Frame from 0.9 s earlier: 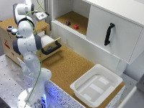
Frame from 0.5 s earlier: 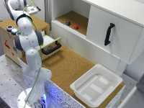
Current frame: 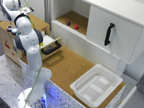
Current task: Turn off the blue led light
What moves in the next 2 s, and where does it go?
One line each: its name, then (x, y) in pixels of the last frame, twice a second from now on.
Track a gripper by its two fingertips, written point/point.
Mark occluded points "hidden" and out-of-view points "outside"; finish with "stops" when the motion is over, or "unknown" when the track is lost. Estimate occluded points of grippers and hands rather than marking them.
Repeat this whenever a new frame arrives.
gripper: (20, 21)/(13, 24) (18, 21)/(12, 24) (15, 22)/(14, 23) (14, 25)/(14, 25) (14, 26)/(14, 26)

